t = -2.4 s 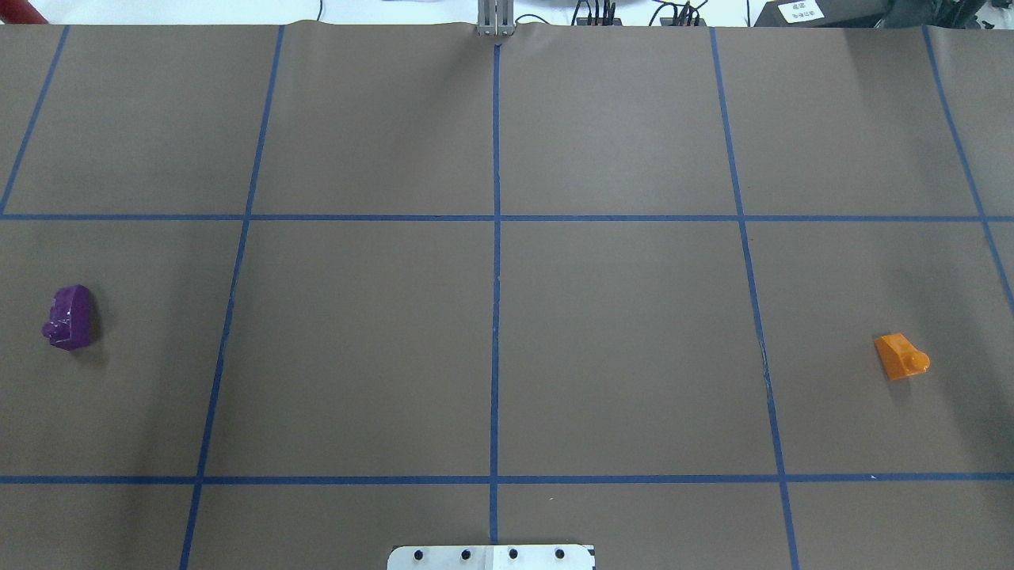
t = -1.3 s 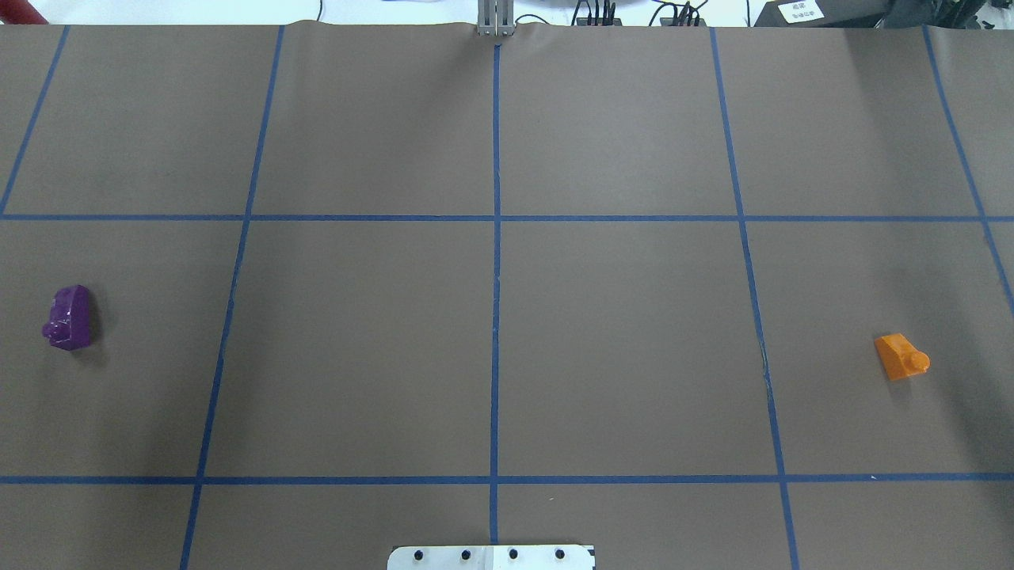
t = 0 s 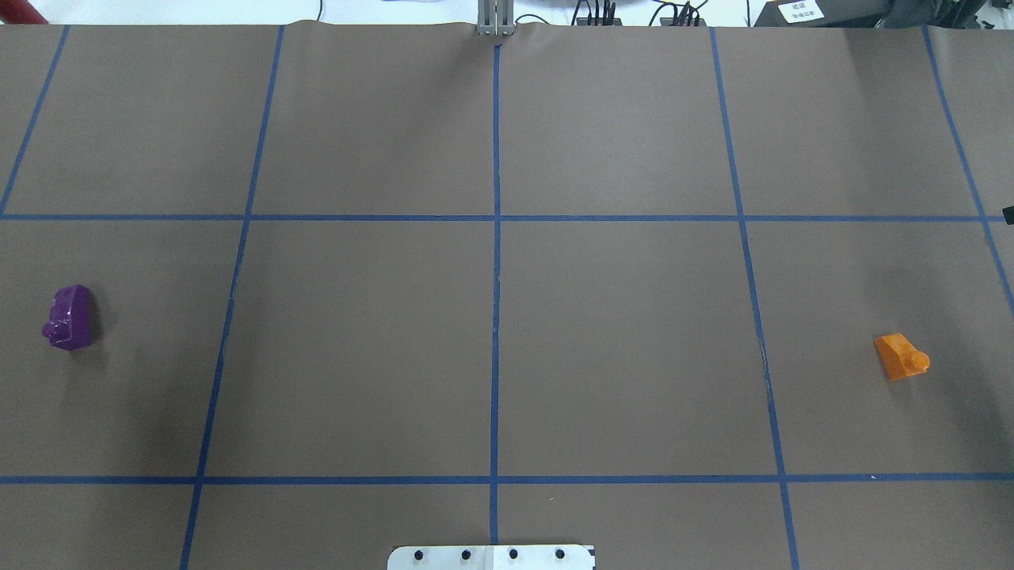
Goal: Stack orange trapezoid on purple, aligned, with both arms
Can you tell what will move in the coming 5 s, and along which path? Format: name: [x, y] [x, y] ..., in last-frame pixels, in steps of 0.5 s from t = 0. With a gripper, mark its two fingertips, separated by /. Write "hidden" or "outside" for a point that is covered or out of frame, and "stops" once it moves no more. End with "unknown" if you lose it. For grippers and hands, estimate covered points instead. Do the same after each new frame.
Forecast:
purple trapezoid block: [68, 317] [68, 317] [68, 317] [76, 313] [134, 285] [237, 250] [366, 267] hidden hidden [494, 307] [494, 307]
robot's left gripper: outside [14, 319]/[76, 313] [33, 336]/[82, 331] [61, 333]/[83, 332] [109, 306]/[129, 305] [225, 265]/[246, 265] [348, 277]/[370, 279] [455, 310]/[477, 311] [482, 319]/[503, 319] stops

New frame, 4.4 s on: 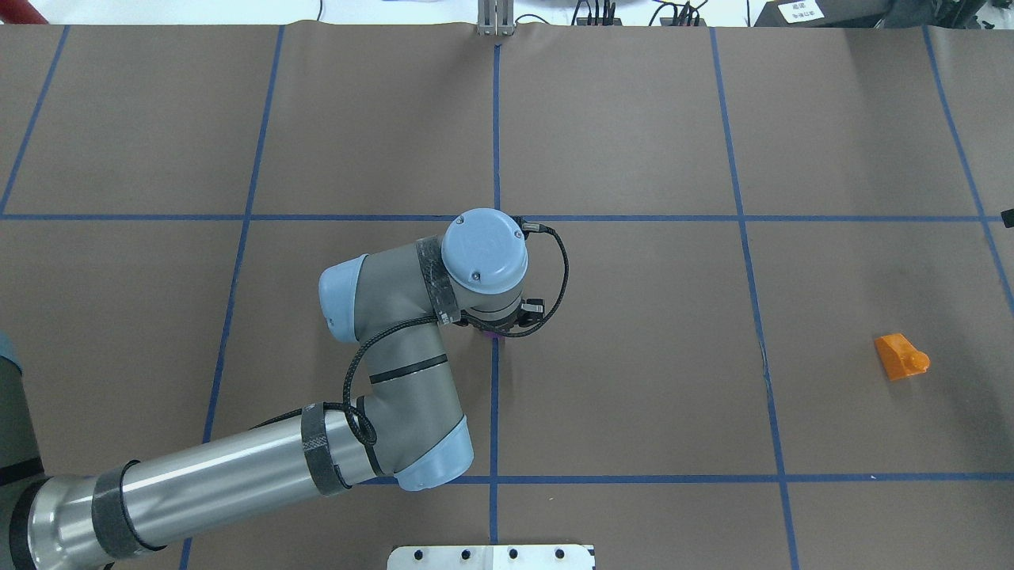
orange trapezoid block: [902, 356] [902, 356] [902, 356] [902, 356] [902, 356] [902, 356] [902, 356] [902, 356] [898, 356] [882, 351] [788, 289]
robot's left gripper: [482, 320]/[503, 321] [482, 320]/[503, 321] [481, 320]/[505, 321] [468, 312]/[520, 313] [349, 293]/[414, 304] [238, 271]/[303, 288] stops
robot's right gripper: [1004, 221]/outside [1004, 221]/outside [1004, 221]/outside [1002, 224]/outside [961, 243]/[1012, 235] [929, 297]/[981, 294] [895, 340]/[948, 332] [883, 355]/[926, 346] [884, 362]/[910, 355] [874, 360]/[894, 355] [781, 295]/[801, 291]

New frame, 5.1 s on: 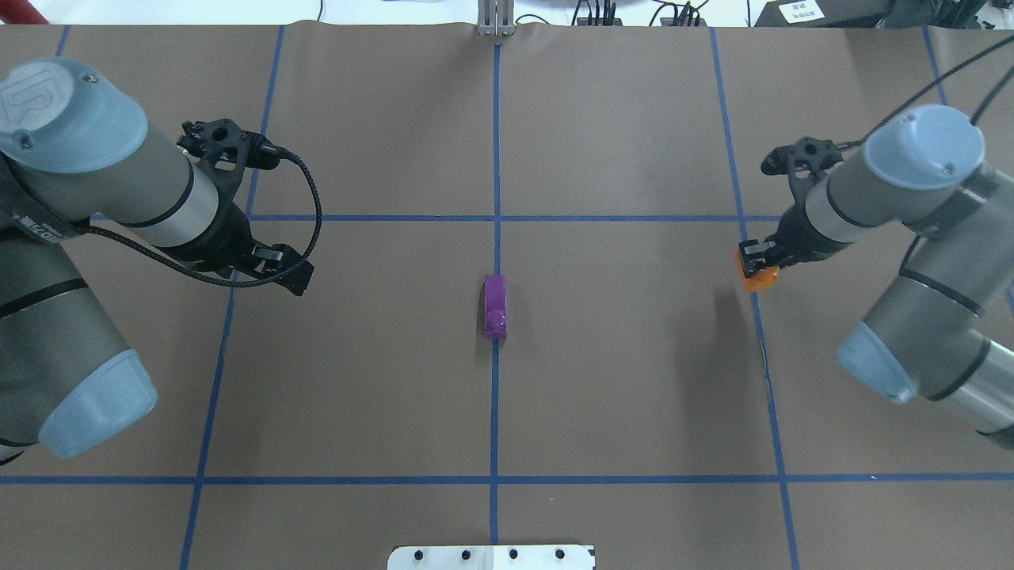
orange trapezoid block: [757, 269] [597, 249] [483, 263] [486, 279] [494, 284] [500, 290] [499, 295] [497, 299] [496, 301] [497, 296] [497, 291]
robot's left gripper: [232, 269]/[298, 285] [174, 244]/[237, 266] [127, 230]/[188, 254] stops
robot's right gripper: [745, 274]/[766, 270] [569, 246]/[592, 246] [470, 262]/[494, 263] [471, 278]/[495, 278] [482, 283]/[505, 283] [487, 288]/[510, 288] [484, 294]/[507, 294] [482, 298]/[505, 298] [482, 301]/[505, 300] [482, 304]/[505, 303] [483, 286]/[506, 285]

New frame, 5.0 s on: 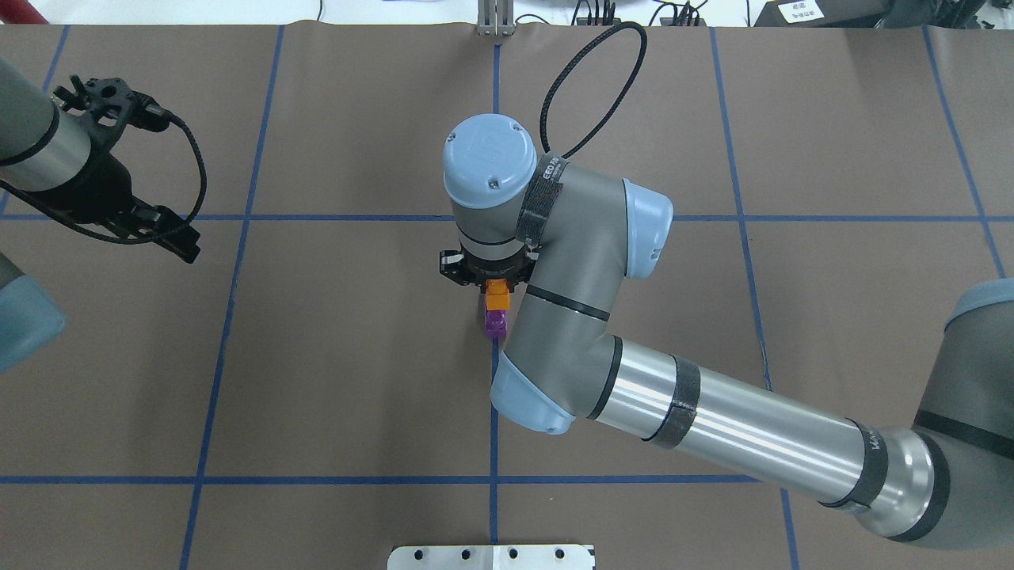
robot's right gripper: [483, 286]/[506, 285] [485, 277]/[509, 278] [488, 300]/[511, 301] [487, 307]/[510, 307] [487, 302]/[510, 302] stops

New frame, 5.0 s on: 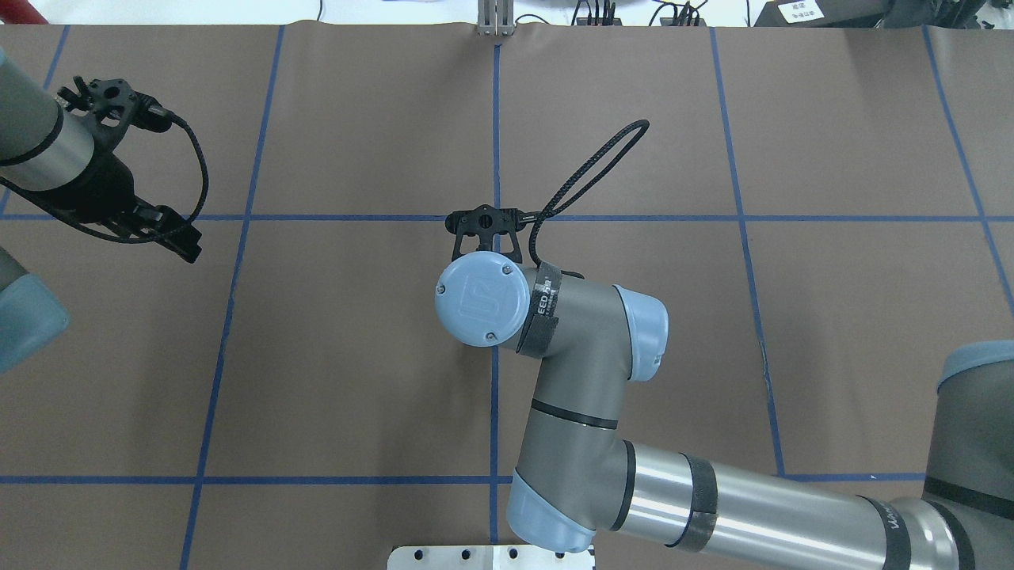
robot's left gripper: [132, 232]/[192, 255] [132, 232]/[192, 255] [132, 233]/[192, 255] [132, 233]/[192, 255] [132, 232]/[193, 254] [117, 234]/[179, 256] [8, 229]/[78, 245] outside outside outside outside
robot's right gripper: [480, 299]/[503, 298] [485, 300]/[508, 299] [485, 305]/[508, 303] [481, 306]/[511, 304] [467, 295]/[528, 291] [521, 222]/[585, 224] [729, 157]/[791, 145] [932, 156]/[989, 134] outside outside outside

